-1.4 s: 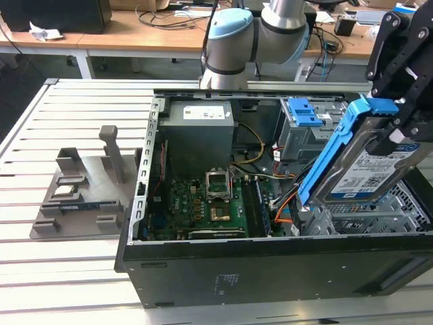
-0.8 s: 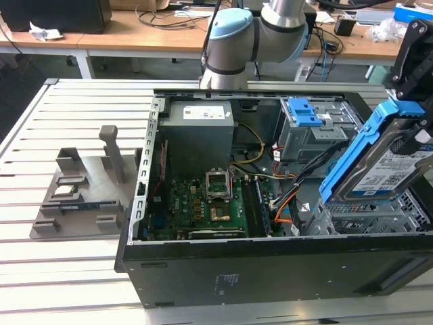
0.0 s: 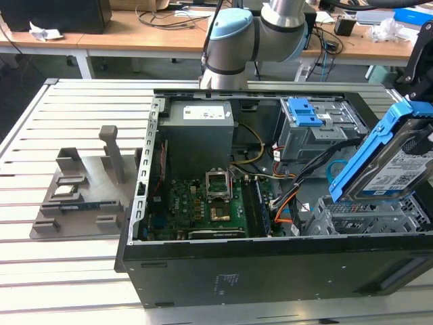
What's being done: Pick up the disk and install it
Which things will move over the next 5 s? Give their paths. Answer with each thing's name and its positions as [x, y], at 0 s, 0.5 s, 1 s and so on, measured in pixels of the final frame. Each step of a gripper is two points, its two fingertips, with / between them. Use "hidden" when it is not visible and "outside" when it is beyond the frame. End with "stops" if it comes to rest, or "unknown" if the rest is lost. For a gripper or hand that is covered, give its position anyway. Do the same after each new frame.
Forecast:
hard disk in blue caddy: [397, 152] [396, 154] [395, 156] [392, 161] [388, 166] [385, 171] [381, 176] [377, 181] [373, 187] [372, 188] [361, 203]
gripper: [406, 131]/[419, 149] [406, 131]/[420, 149] [403, 135]/[416, 153] [402, 139]/[413, 157] [396, 146]/[407, 164] [392, 152]/[403, 169] [389, 156]/[399, 173] [385, 161]/[395, 178] [380, 167]/[390, 184] [379, 169]/[388, 186] [378, 167]/[390, 188]

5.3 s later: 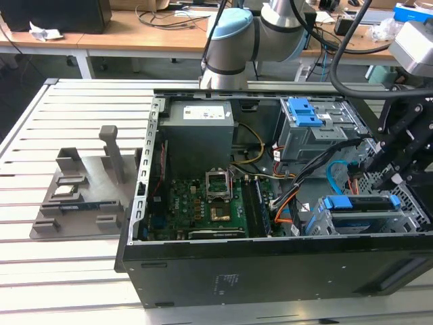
gripper: [378, 168]/[389, 188] [383, 178]/[383, 178] [383, 178]/[383, 178] [388, 177]/[388, 177] [399, 174]/[400, 174] [406, 168]/[407, 169] [410, 158]/[411, 159] [413, 157]/[413, 158] [410, 155]/[410, 155] [396, 153]/[396, 153] [379, 157]/[379, 158]

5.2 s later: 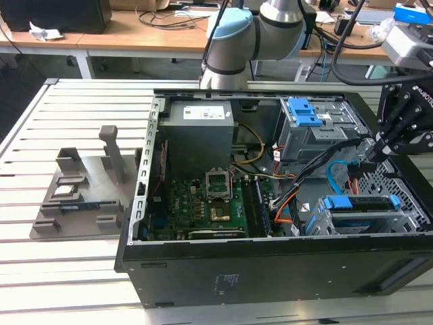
gripper: [378, 158]/[379, 158] [378, 158]/[379, 158] [376, 153]/[381, 163] [375, 152]/[382, 165] [373, 154]/[381, 167] [371, 157]/[378, 170] [369, 161]/[376, 174] [368, 162]/[375, 175] stops

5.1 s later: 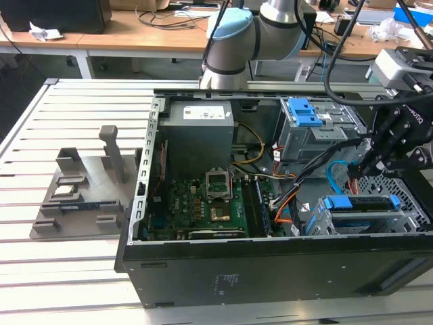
black power connector with red and orange wires: [361, 175] [361, 175] [364, 179] [369, 186] [369, 185] [369, 185] [369, 186] [370, 187] stops
gripper: [369, 165]/[373, 173] [370, 167]/[372, 171] [375, 174]/[377, 179] [381, 184]/[384, 189] [381, 185]/[384, 190] [380, 183]/[385, 192] [382, 186]/[384, 190] [383, 189]/[385, 193] stops

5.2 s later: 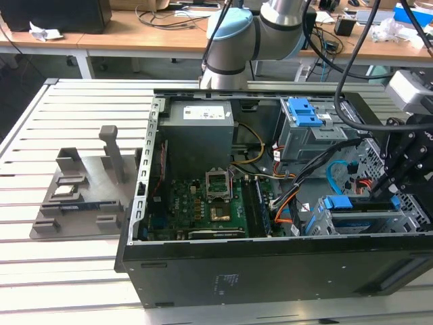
gripper: [383, 191]/[385, 195] [382, 192]/[384, 196] [380, 194]/[382, 198] [379, 193]/[383, 200] [386, 185]/[390, 192] [395, 181]/[395, 181] [401, 173]/[402, 173] [409, 163]/[410, 164] stops

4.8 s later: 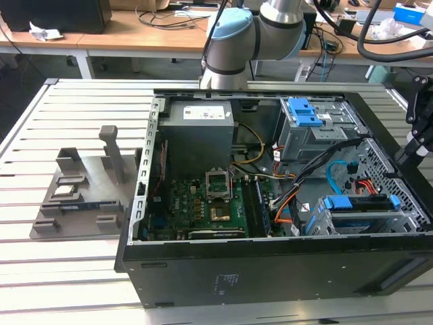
blue SATA cable: [340, 174] [340, 174] [340, 174] [340, 174] [340, 174] [340, 174] [343, 177] [345, 181] [347, 182] stops
gripper: [410, 162]/[410, 162] [407, 159]/[413, 166] [402, 152]/[412, 167] [369, 154]/[377, 168] [354, 158]/[362, 171] [351, 160]/[359, 173] [352, 163]/[358, 171] [363, 184]/[365, 188] [366, 188]/[368, 191] [368, 189]/[370, 193] [368, 192]/[370, 195]

